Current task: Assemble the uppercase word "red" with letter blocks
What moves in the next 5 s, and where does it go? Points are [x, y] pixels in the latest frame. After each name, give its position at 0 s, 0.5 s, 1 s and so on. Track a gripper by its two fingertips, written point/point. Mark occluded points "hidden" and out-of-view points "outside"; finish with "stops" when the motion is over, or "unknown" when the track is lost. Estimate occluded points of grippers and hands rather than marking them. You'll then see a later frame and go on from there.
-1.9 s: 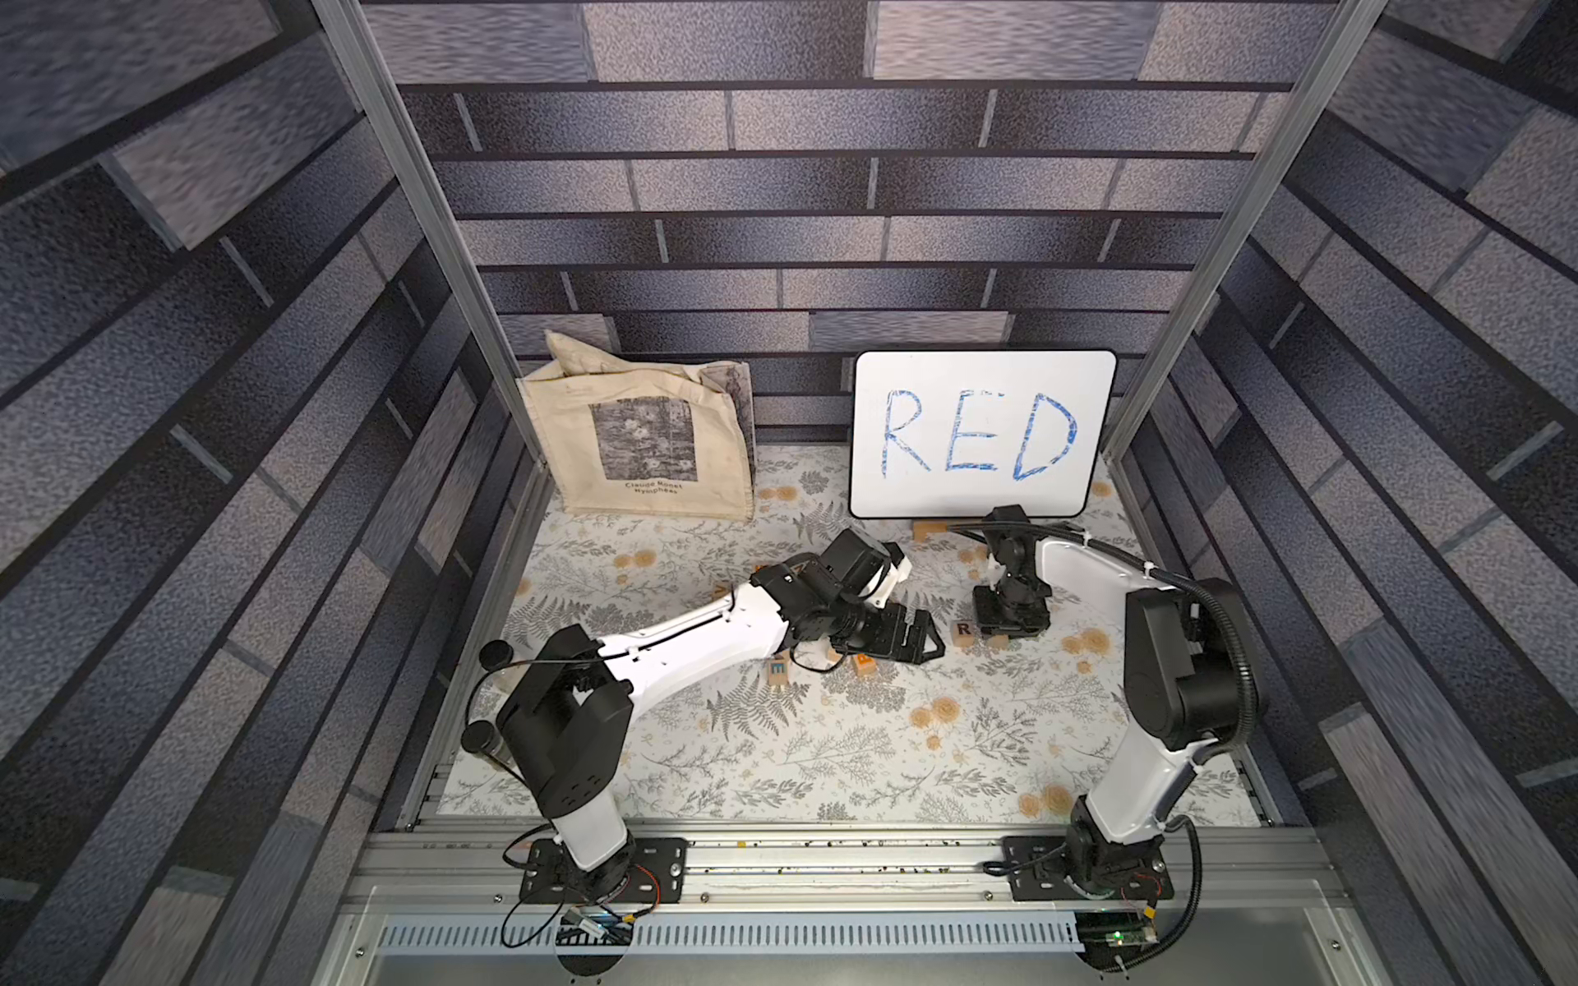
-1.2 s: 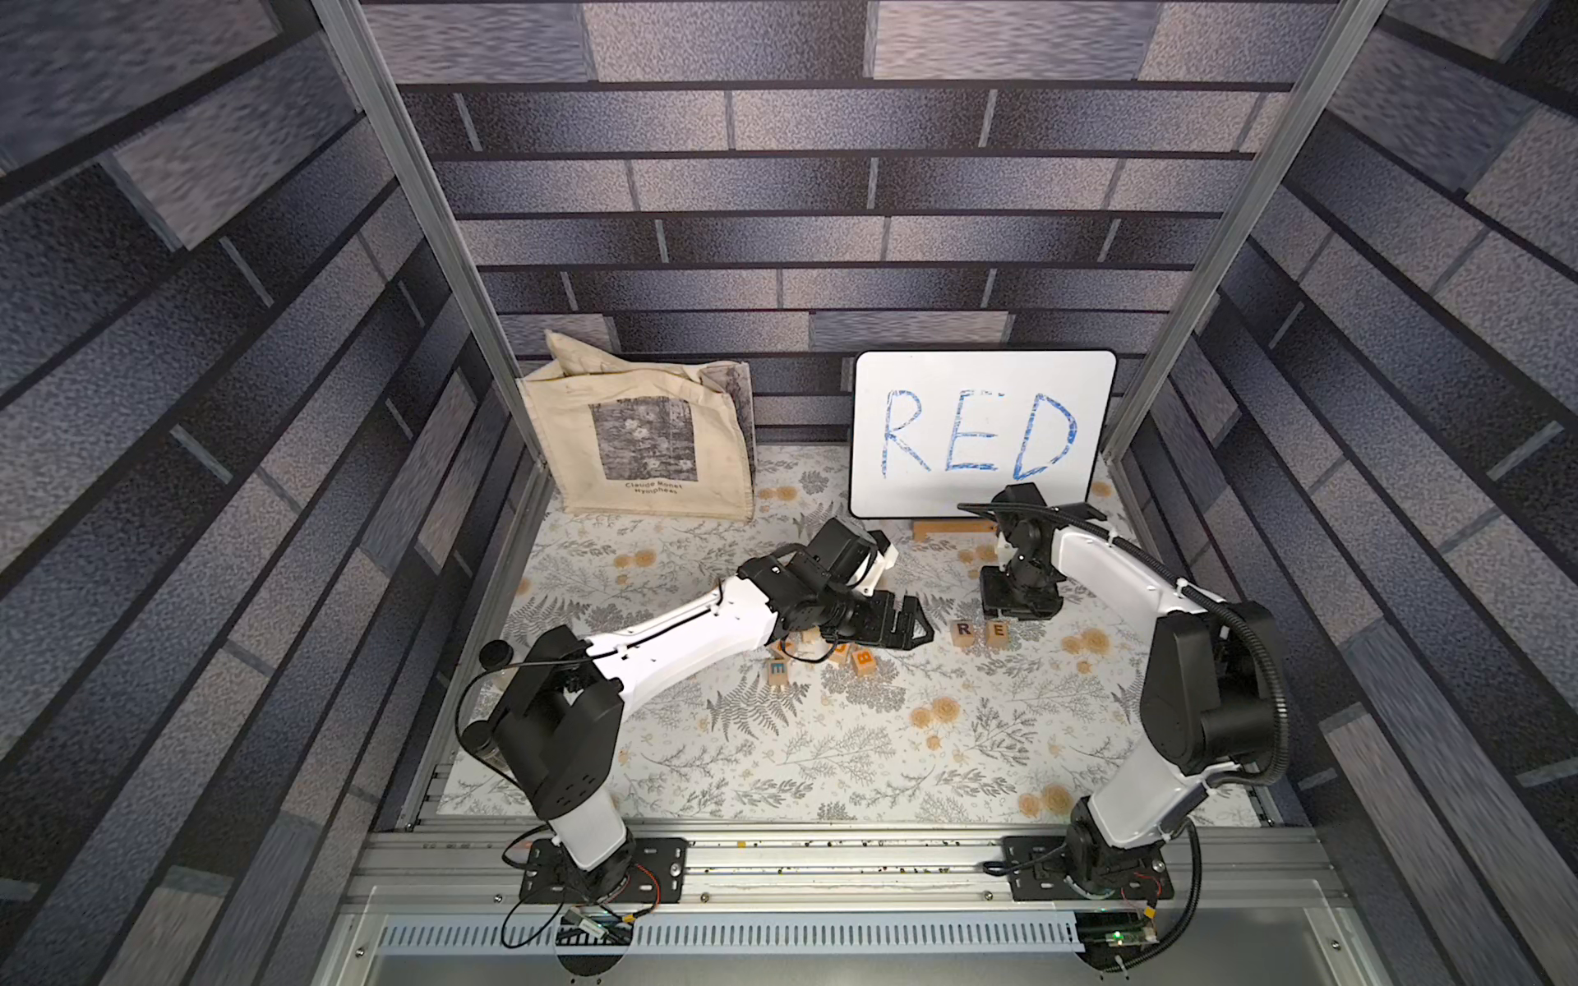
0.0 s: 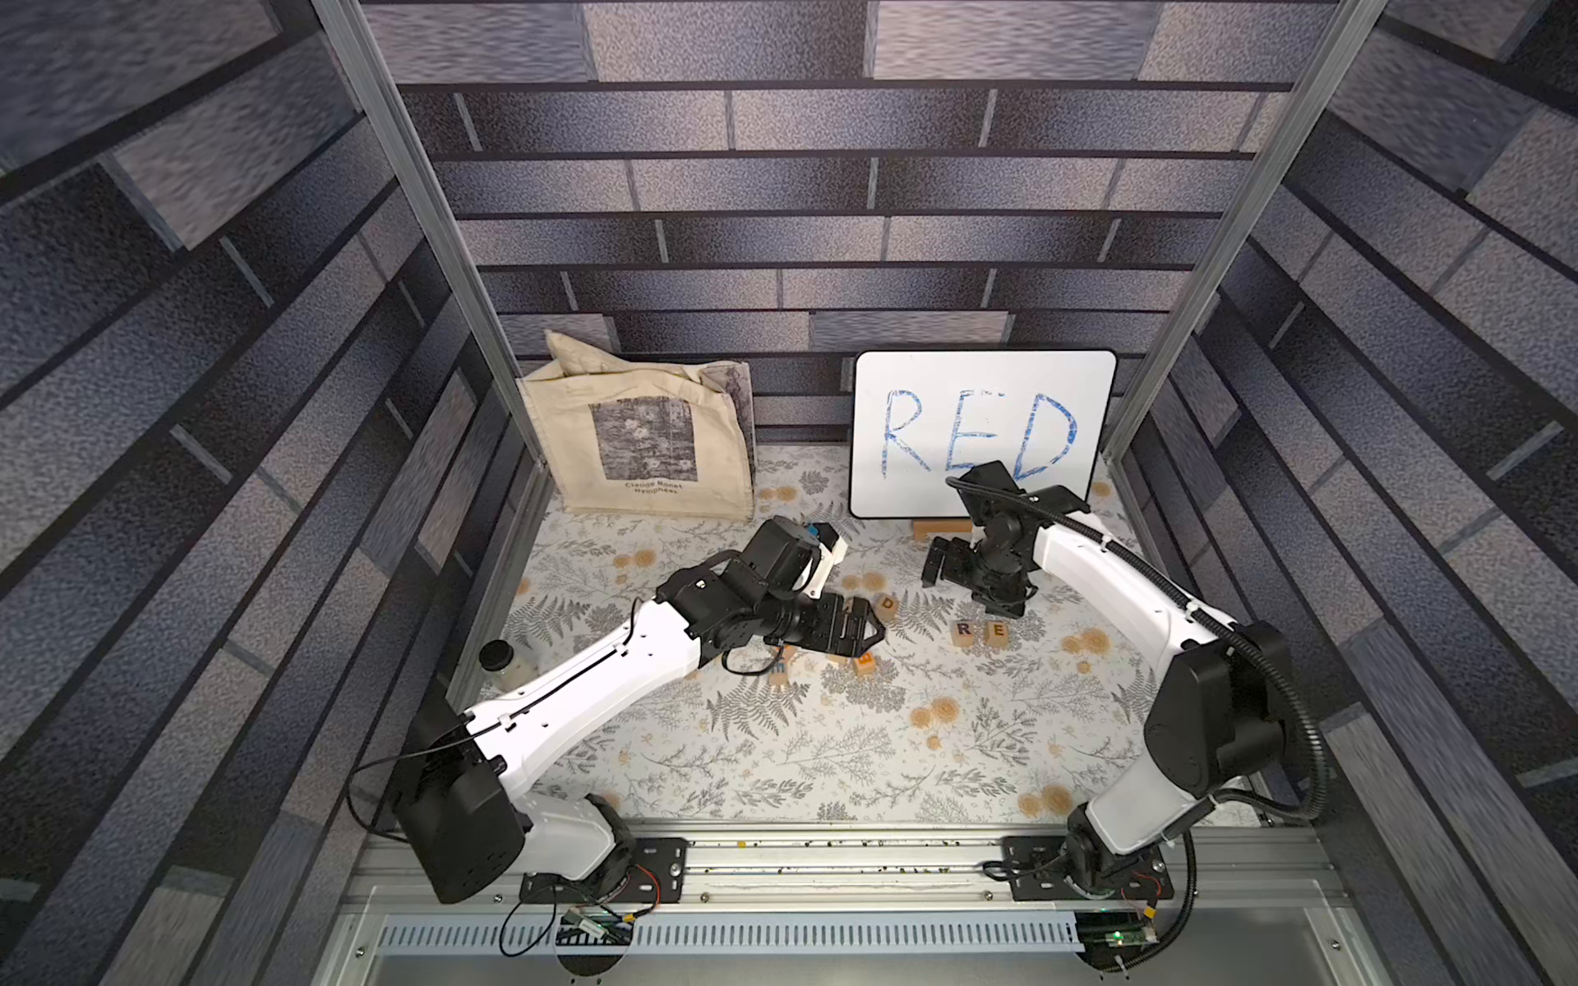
wooden letter D block: [885, 604] [885, 604] [885, 604] [885, 604] [885, 604] [885, 604] [889, 602] [896, 600] [907, 595] [927, 589] [954, 597]
left gripper: [878, 643]/[885, 624] [845, 665]/[859, 641] [818, 684]/[836, 655] [801, 696]/[821, 663] [791, 700]/[811, 666] [785, 700]/[805, 666] [788, 698]/[808, 665] [795, 694]/[815, 663] [810, 681]/[828, 655] [836, 661]/[851, 641] [852, 649]/[862, 632]
right gripper: [927, 582]/[991, 611] [904, 580]/[973, 619] [884, 579]/[955, 622] [873, 585]/[934, 620] [870, 597]/[915, 619] [870, 603]/[902, 615] [876, 603]/[904, 611] [882, 602]/[911, 605] [893, 599]/[922, 598] [912, 597]/[942, 592] [939, 606]/[969, 599]

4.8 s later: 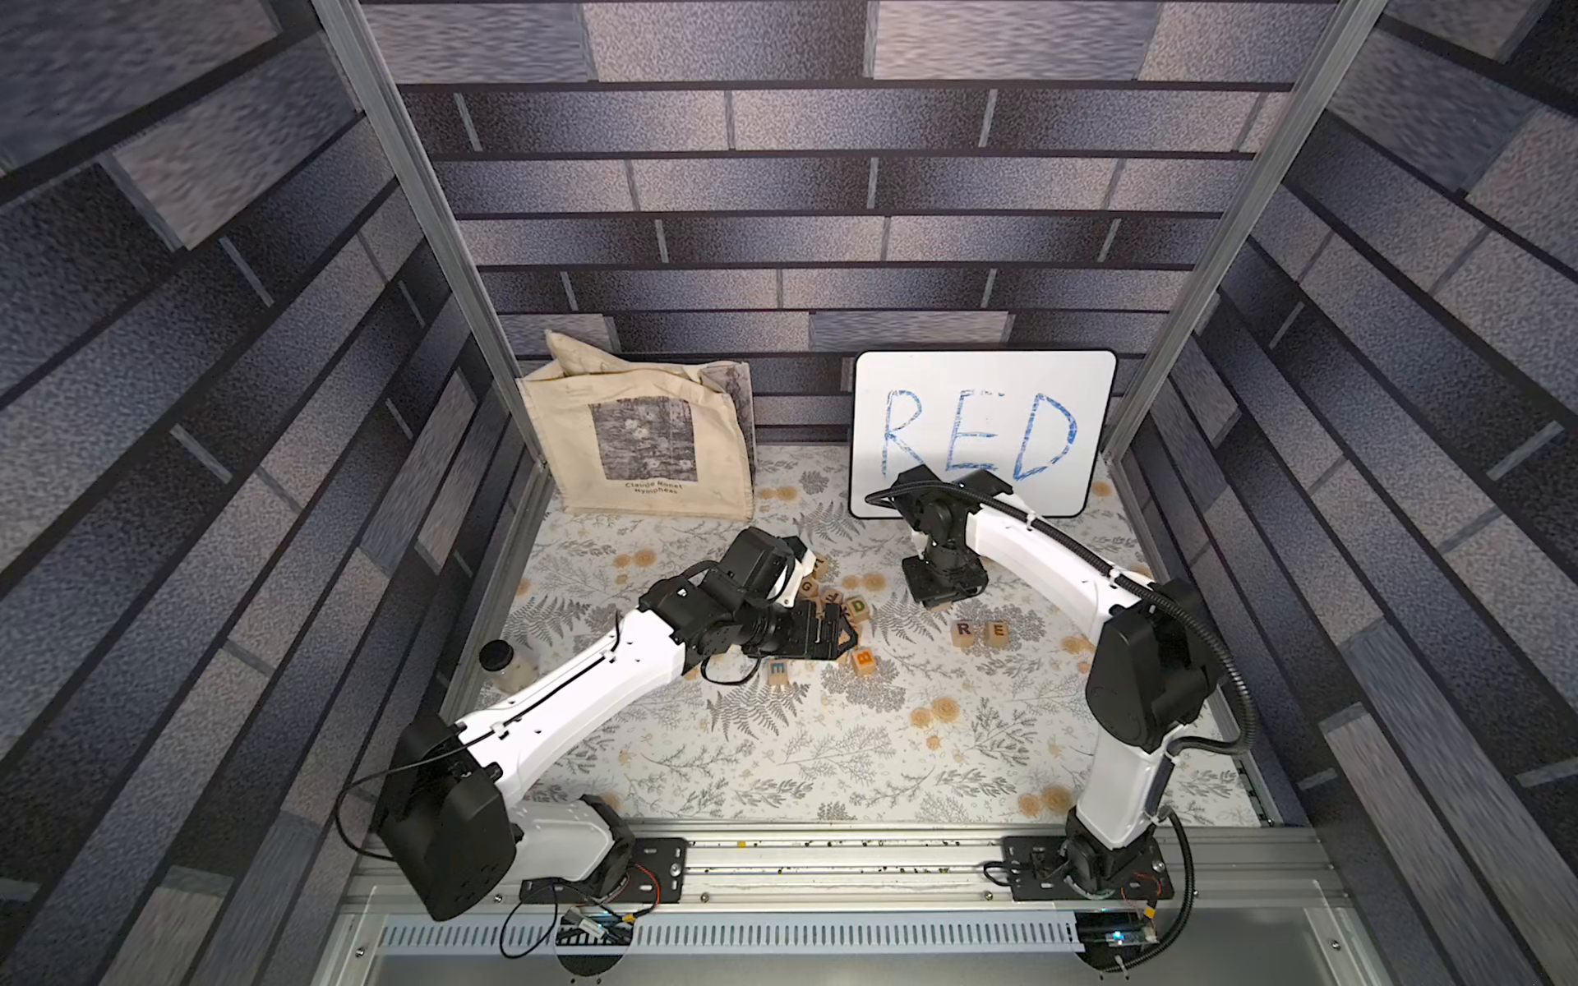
wooden letter D block: [942, 594] [972, 601] [996, 609] [1016, 616] [1028, 623] stops
left gripper: [846, 653]/[858, 636] [862, 643]/[869, 625] [879, 634]/[880, 616] [897, 629]/[890, 606] stops
right gripper: [927, 604]/[957, 597] [957, 609]/[987, 604] [981, 615]/[1011, 611] [999, 619]/[1031, 616] [1011, 624]/[1043, 622] [1016, 630]/[1046, 629] stops

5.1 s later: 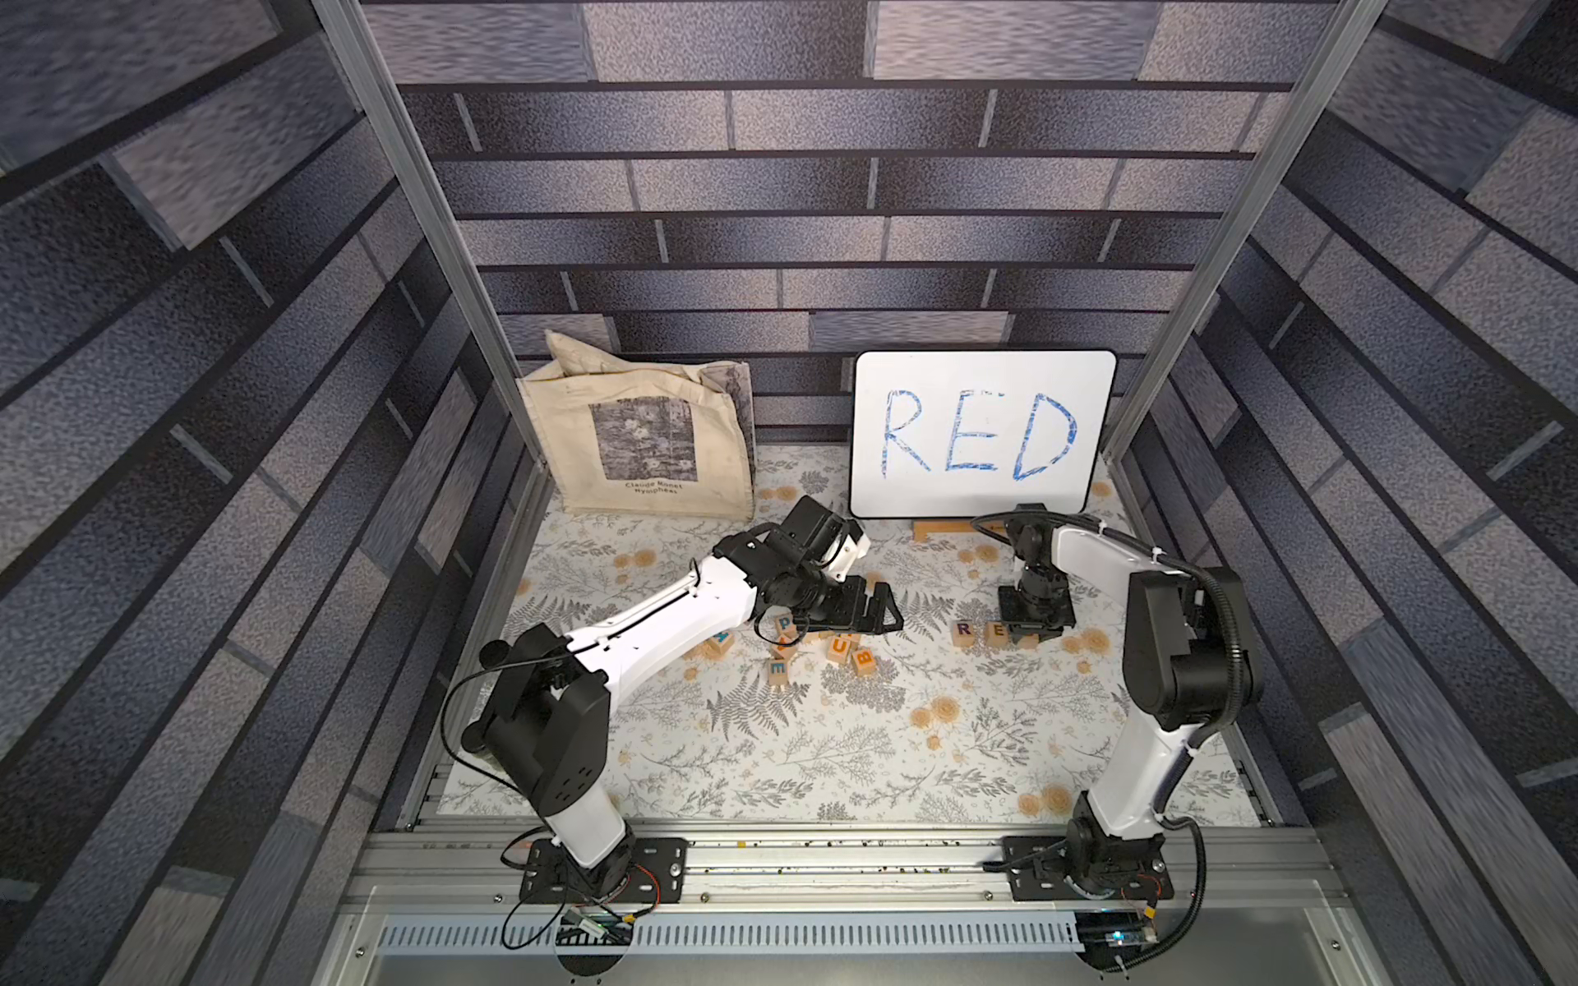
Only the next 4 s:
left gripper: [902, 624]/[893, 599] [902, 624]/[893, 599] [878, 602]/[870, 575] [791, 576]/[787, 547] [688, 582]/[676, 547] [651, 589]/[636, 555] [656, 604]/[646, 569] stops
right gripper: [1013, 636]/[1043, 636] [1013, 634]/[1045, 636] [1007, 603]/[1055, 607] [992, 590]/[1038, 599] [986, 597]/[1001, 599] [984, 609]/[991, 579] stops

